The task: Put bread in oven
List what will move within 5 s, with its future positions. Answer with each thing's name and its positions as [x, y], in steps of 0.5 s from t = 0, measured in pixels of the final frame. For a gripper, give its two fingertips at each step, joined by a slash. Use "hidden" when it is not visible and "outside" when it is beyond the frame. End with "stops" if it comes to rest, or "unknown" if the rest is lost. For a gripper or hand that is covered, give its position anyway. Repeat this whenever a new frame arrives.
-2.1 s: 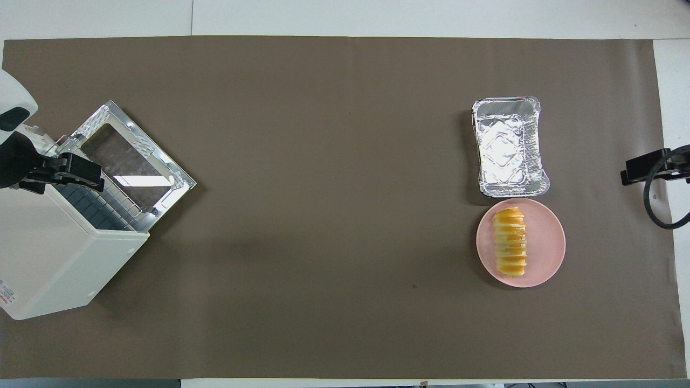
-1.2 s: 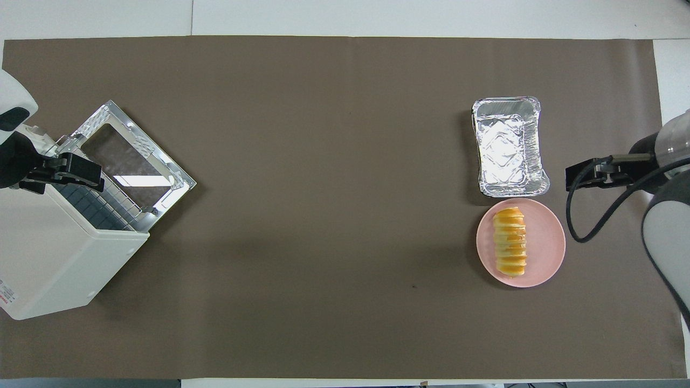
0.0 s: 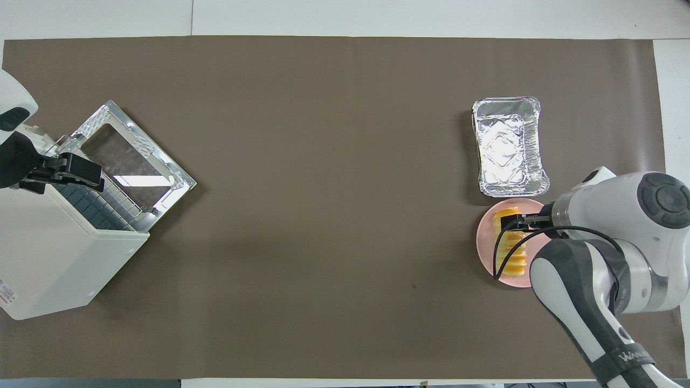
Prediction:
yellow ridged bread: [510, 241] [510, 241] [510, 241] [511, 241] [525, 227] [552, 170] [537, 165] [522, 160] [509, 156] stops
robot's right gripper: [548, 226]/[506, 226] [541, 232]/[501, 231] [532, 238]/[496, 236] [514, 238]/[505, 237] [524, 228]/[519, 228] [556, 157]/[552, 157] [534, 138]/[530, 138] [517, 151]/[514, 151] [520, 151]/[502, 151] [554, 135]/[517, 134] [559, 149]/[524, 147]

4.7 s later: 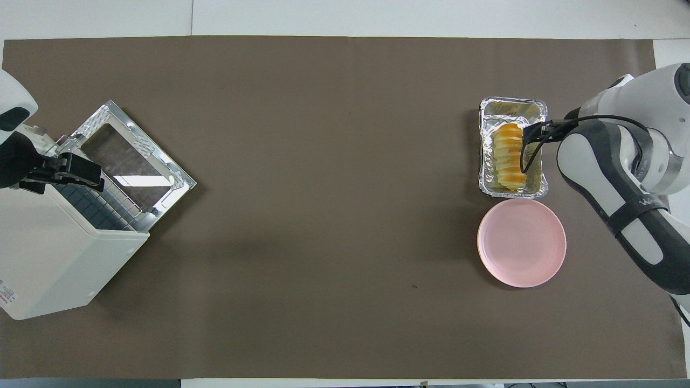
yellow ridged bread: [509, 156] [509, 156] [515, 156] [500, 117] [418, 116] [365, 124] [341, 133] [328, 139] [325, 143] stops
aluminium foil tray: [513, 148] [513, 148] [518, 149] [502, 107] [415, 107] [359, 115] [335, 124] [323, 130] [320, 134] stops
robot's right gripper: [561, 142]/[525, 140] [557, 154]/[527, 152] [540, 155]/[534, 155] [531, 114]/[530, 114] [426, 112]/[425, 113] [382, 123]/[381, 123] [363, 129]/[362, 129] [354, 131]/[353, 131] [346, 140]/[345, 140] [385, 130]/[353, 127] [510, 101]/[460, 102]

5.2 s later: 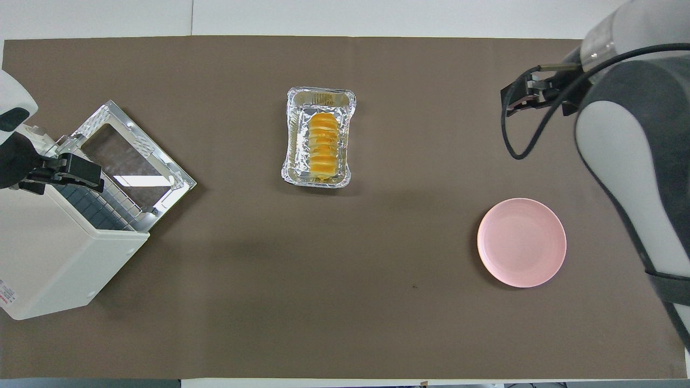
yellow ridged bread: [322, 145] [322, 145] [322, 145] hidden [322, 145] [322, 145] [322, 145] [322, 145] [320, 148] hidden [188, 129]
aluminium foil tray: [319, 138] [319, 138] [319, 138] [319, 138] [319, 138] [319, 138] [319, 138] [319, 138] [320, 141] [290, 137] [182, 123]
robot's left gripper: [97, 185]/[41, 188] [114, 176]/[58, 177] [230, 132]/[179, 137] [351, 133]/[308, 140] [374, 149]/[335, 154] [369, 151]/[334, 156] [360, 154]/[342, 158] [358, 156]/[341, 159] [349, 157]/[349, 157] [321, 151]/[321, 151] [223, 118]/[222, 119]
robot's right gripper: [566, 110]/[512, 110] [661, 138]/[600, 137] [649, 149]/[591, 148] [669, 151]/[611, 147] [673, 151]/[614, 148] [679, 151]/[619, 148] stops

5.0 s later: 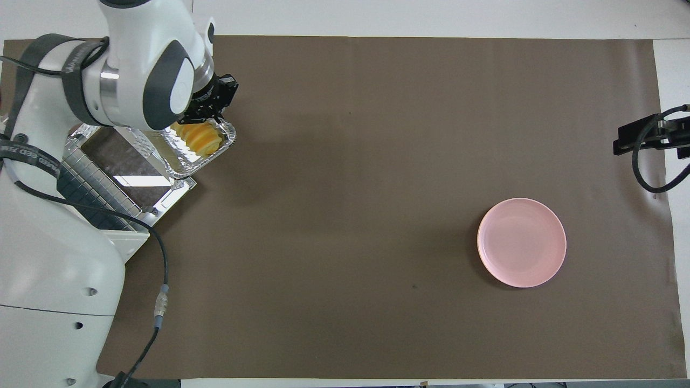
yellow ridged bread: [188, 129] [126, 140] [100, 157] [95, 174] [89, 185] [86, 192] stops
aluminium foil tray: [177, 123] [112, 139] [86, 156] [84, 172] [79, 180] [74, 182] stops
robot's left gripper: [218, 117]/[217, 118] [144, 124]/[143, 124] [125, 138]/[124, 138] [121, 155]/[121, 156] [113, 166]/[112, 167] [109, 175]/[109, 175] [107, 179]/[107, 180] [107, 181]/[107, 182] [117, 177]/[103, 189] [124, 162]/[87, 189] [115, 149]/[76, 176]

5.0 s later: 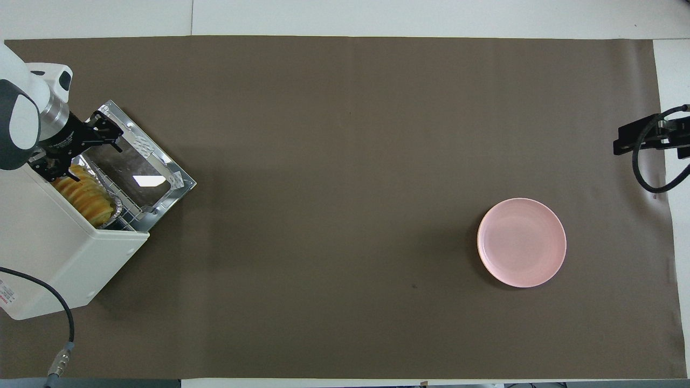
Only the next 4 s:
robot's left gripper: [115, 148]/[76, 175] [115, 150]/[67, 170] [94, 163]/[39, 179] [75, 195]/[20, 206] [70, 198]/[14, 205] [77, 194]/[21, 200] [76, 194]/[20, 198] [78, 185]/[22, 189] [74, 179]/[16, 182]

